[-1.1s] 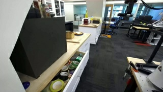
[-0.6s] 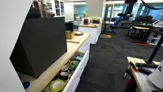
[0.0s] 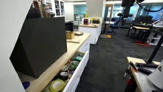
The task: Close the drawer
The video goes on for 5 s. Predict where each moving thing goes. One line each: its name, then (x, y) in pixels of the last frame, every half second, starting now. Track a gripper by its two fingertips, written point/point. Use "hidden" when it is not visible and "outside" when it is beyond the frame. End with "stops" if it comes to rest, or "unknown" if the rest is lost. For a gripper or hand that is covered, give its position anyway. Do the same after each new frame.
black two-finger gripper: (123, 26)/(120, 24) (115, 38)/(112, 35) (108, 46)/(106, 42) (104, 48)/(102, 44) (101, 50)/(99, 45) (96, 56)/(96, 51) (91, 62)/(91, 59) (87, 65)/(87, 64) (87, 68)/(88, 67) (87, 70)/(87, 69) (84, 71)/(84, 70)

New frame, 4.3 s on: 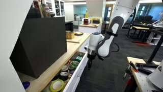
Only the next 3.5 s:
white drawer with metal handle: (71, 73) (70, 73) (70, 73) (69, 73) (66, 72) (63, 72) (61, 72) (60, 72)
black two-finger gripper: (89, 70)/(89, 69) (85, 70)/(86, 69) (82, 71)/(83, 70) (79, 72)/(79, 71) (74, 72)/(75, 71) (70, 72)/(71, 71) (69, 72)/(69, 71) (69, 73)/(70, 72)

